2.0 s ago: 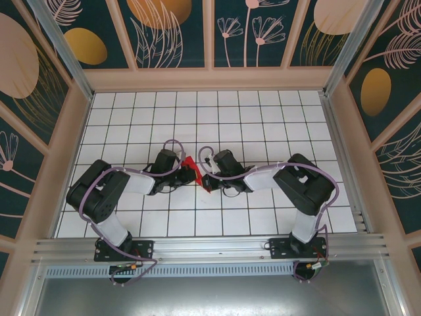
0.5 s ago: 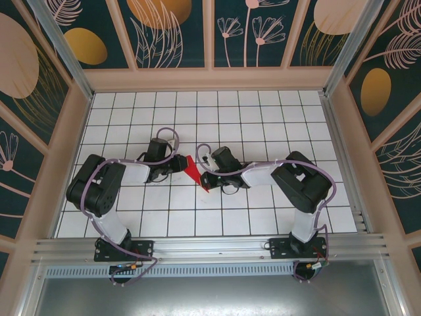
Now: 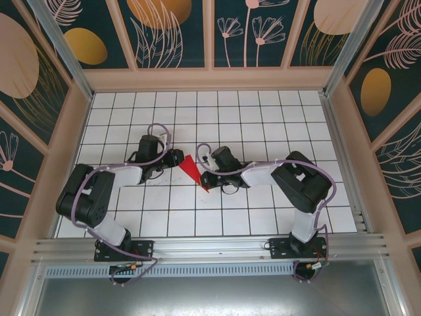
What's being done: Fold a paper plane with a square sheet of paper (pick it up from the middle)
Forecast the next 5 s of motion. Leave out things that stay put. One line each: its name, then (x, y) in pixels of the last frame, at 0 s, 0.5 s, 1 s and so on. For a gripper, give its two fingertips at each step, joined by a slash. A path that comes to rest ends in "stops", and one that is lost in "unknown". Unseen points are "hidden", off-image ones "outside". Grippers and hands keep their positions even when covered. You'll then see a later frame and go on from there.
robot's left gripper: (179, 156)/(184, 155) (195, 168)/(195, 168) (195, 173)/(195, 173) (195, 173)/(195, 173) (194, 170)/(197, 169) (184, 162)/(188, 161) (178, 156)/(181, 155) (170, 148)/(172, 147) (188, 162)/(189, 162) (188, 166)/(189, 166) (188, 166)/(189, 166)
robot's right gripper: (202, 182)/(202, 182) (202, 182)/(202, 182) (203, 182)/(203, 182) (200, 181)/(200, 181) (202, 184)/(202, 184) (203, 184)/(203, 184) (203, 184)/(204, 184) (203, 184)/(203, 184) (203, 184)/(204, 184) (201, 180)/(202, 180) (195, 176)/(195, 176)

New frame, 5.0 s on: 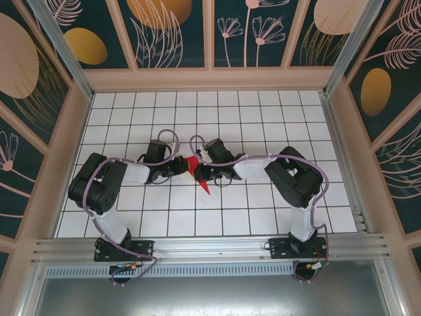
red folded paper: (195, 171) (195, 170) (196, 169) (195, 168) (195, 168) (195, 169) (195, 169) (197, 167) (200, 162) (214, 166) (221, 170)
robot's left gripper: (188, 166)/(189, 166) (188, 166)/(188, 166) (188, 166)/(188, 166) (186, 163)/(187, 163) (181, 152)/(193, 148) (186, 161)/(206, 160) (182, 165)/(196, 163) (188, 167)/(193, 166) (192, 154)/(193, 154) (210, 158)/(210, 158) (213, 168)/(214, 168)
robot's right gripper: (195, 176)/(195, 176) (194, 173)/(194, 173) (204, 186)/(204, 186) (214, 191)/(214, 191) (224, 161)/(237, 164) (231, 161)/(250, 168) (232, 162)/(251, 170) (232, 163)/(250, 171) (233, 159)/(251, 167) (233, 152)/(243, 157) (222, 165)/(226, 167)

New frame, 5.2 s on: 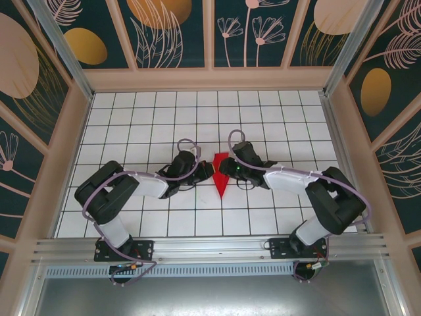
red folded paper: (221, 171) (220, 175) (220, 175) (220, 175) (221, 175) (223, 174) (220, 170) (214, 159) (213, 140) stops
robot's left gripper: (213, 169)/(214, 169) (212, 172)/(212, 172) (212, 172)/(212, 172) (212, 173)/(212, 172) (211, 173)/(213, 172) (191, 166)/(206, 160) (180, 169)/(198, 160) (172, 167)/(190, 158) (168, 169)/(186, 159) (168, 171)/(187, 161) (167, 166)/(186, 157)
robot's right gripper: (222, 167)/(227, 169) (218, 174)/(227, 177) (215, 177)/(226, 180) (214, 182)/(223, 184) (218, 182)/(222, 183) (223, 178)/(225, 178) (222, 178)/(225, 178) (218, 163)/(219, 163) (216, 144)/(217, 144) (215, 144)/(218, 144) (213, 141)/(220, 142)

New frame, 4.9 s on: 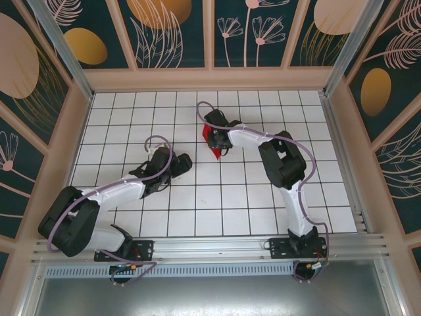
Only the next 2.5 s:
robot's left gripper: (168, 170)/(186, 160) (154, 141)/(175, 131) (107, 148)/(130, 135) (102, 154)/(125, 144) (110, 144)/(133, 140) (113, 145)/(136, 142)
robot's right gripper: (214, 143)/(219, 143) (217, 115)/(232, 118) (285, 125)/(308, 136) (297, 143)/(320, 153) (286, 140)/(309, 145) (286, 142)/(309, 146)

